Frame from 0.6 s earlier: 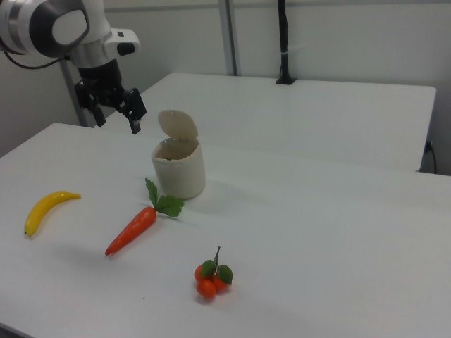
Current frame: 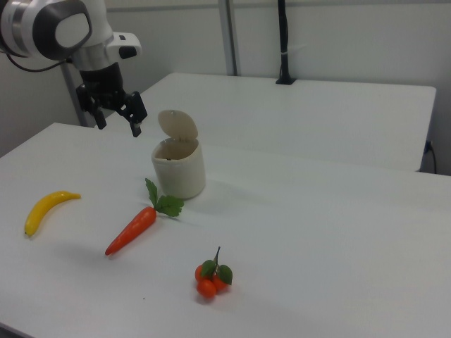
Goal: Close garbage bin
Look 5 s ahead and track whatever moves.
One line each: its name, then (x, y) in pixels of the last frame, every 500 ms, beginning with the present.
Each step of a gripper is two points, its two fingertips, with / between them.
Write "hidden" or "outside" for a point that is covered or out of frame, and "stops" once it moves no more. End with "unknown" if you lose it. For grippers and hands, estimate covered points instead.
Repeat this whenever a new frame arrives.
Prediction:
white garbage bin lid: (178, 125) (178, 125) (178, 125) (178, 125) (178, 125) (178, 125) (178, 125) (178, 130) (178, 135) (178, 140) (177, 145)
black robot gripper: (101, 128)/(137, 136) (110, 131)/(127, 134) (120, 129)/(123, 130) (136, 113)/(139, 114) (150, 107)/(153, 108) (163, 105)/(166, 106) (177, 102)/(180, 103) (175, 113)/(177, 114) (170, 125)/(173, 126) (166, 137)/(169, 138) (166, 149)/(169, 150)

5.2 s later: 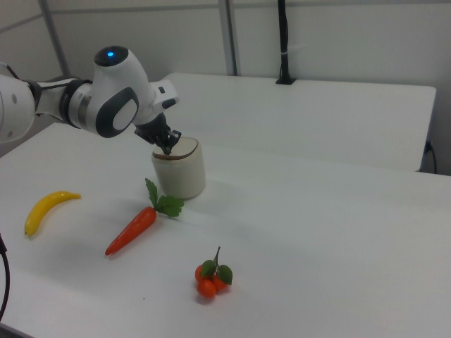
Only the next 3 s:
black robot gripper: (166, 154)/(168, 155) (167, 154)/(170, 155) (169, 155)/(171, 155) (166, 153)/(171, 154) (140, 140)/(160, 146) (115, 128)/(148, 138) (98, 124)/(133, 133)

